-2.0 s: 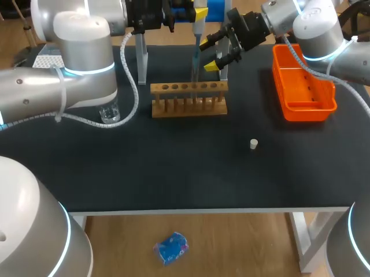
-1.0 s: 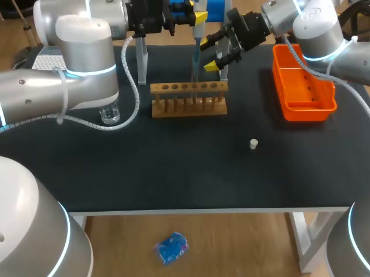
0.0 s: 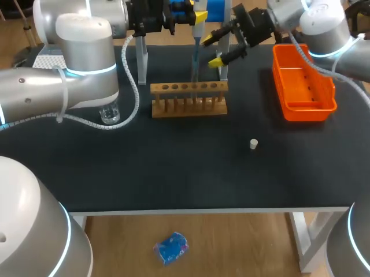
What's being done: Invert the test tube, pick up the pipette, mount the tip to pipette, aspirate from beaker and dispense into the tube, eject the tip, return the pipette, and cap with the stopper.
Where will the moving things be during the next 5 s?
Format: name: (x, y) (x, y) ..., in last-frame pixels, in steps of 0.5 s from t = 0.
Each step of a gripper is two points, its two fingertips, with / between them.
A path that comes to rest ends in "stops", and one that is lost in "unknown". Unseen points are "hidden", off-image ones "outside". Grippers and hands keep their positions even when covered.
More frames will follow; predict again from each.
robot's right gripper: (208, 64)/(202, 46) (232, 39)/(224, 19) (244, 7)/outside outside outside outside outside outside outside outside outside

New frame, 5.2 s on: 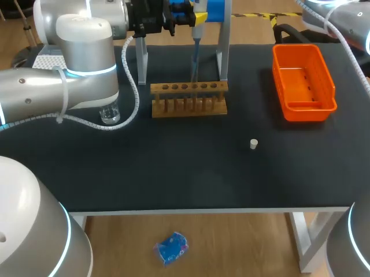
robot's right gripper: outside outside outside outside outside outside outside (250, 5)/outside (252, 36)/(245, 18) (248, 39)/(241, 20) (227, 58)/(222, 38)

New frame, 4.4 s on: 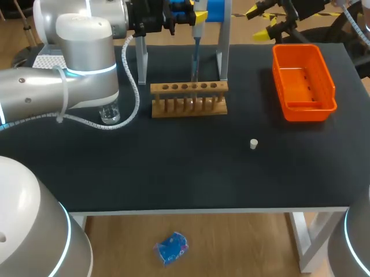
white and blue pipette: (199, 23) (199, 23) (199, 23) (199, 23) (199, 22) (199, 21) (200, 18) (200, 14) (201, 9) (201, 4) (210, 1)
robot's left gripper: (205, 7)/(207, 12) (205, 7)/(207, 12) (205, 7)/(207, 12) (205, 7)/(207, 12) (205, 7)/(207, 12) (205, 4)/(208, 10) (206, 3)/(209, 8) outside outside outside outside
robot's right gripper: (251, 38)/(244, 19) (229, 54)/(225, 35) (222, 67)/(217, 47) (215, 72)/(210, 53) stops

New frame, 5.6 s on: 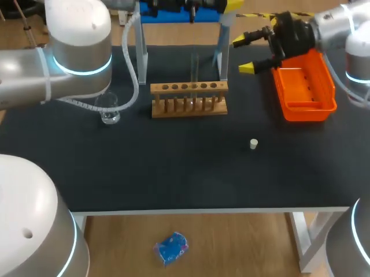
white and blue pipette: (228, 14) (225, 49) (224, 51) (222, 62) (219, 75) (219, 81) (220, 84) (221, 86) (220, 86) (222, 85) (236, 80)
robot's left gripper: outside/(243, 1) (236, 32)/(237, 41) (235, 34)/(235, 43) (230, 52)/(230, 60) (227, 65)/(227, 72) (226, 65)/(227, 72) (228, 68)/(229, 75) (228, 71)/(229, 78) (227, 70)/(228, 77) (227, 71)/(228, 77) (220, 58)/(226, 78)
robot's right gripper: (237, 68)/(231, 47) (246, 88)/(238, 65) (247, 92)/(240, 69) (244, 91)/(236, 69) (236, 95)/(227, 73) (227, 100)/(219, 76) (219, 98)/(212, 74) (213, 91)/(209, 78) (211, 89)/(209, 82) (211, 89)/(209, 83) (214, 88)/(212, 82)

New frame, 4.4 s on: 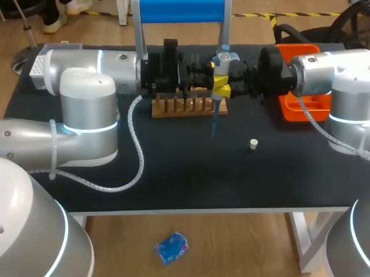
white and blue pipette: (220, 86) (233, 81) (246, 76) (279, 60) (311, 43) (327, 37) (332, 36) stops
robot's left gripper: (227, 70)/(228, 77) (224, 62)/(228, 78) (209, 56)/(219, 79) (209, 56)/(219, 80) (209, 56)/(219, 80) (209, 56)/(219, 80) (209, 56)/(219, 80) (209, 49)/(220, 75) (239, 21)/(250, 45) (274, 4)/(287, 28) (279, 4)/(293, 27)
robot's right gripper: (211, 89)/(209, 83) (213, 88)/(211, 82) (237, 77)/(235, 71) (269, 60)/(267, 53) (303, 43)/(301, 37) (325, 36)/(324, 30) stops

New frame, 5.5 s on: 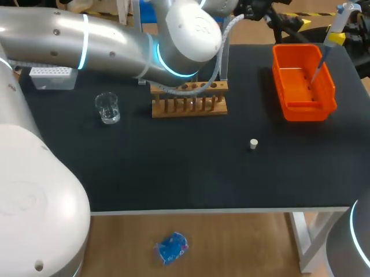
robot's left gripper: (294, 0)/(309, 22) outside/(328, 11) (325, 4)/(325, 4) (331, 3)/(331, 3) (335, 0)/(335, 0) (337, 1)/(338, 1) outside (344, 0)/(344, 0) (346, 0)/(346, 0) (344, 3)/(344, 3) (343, 6)/(343, 6)

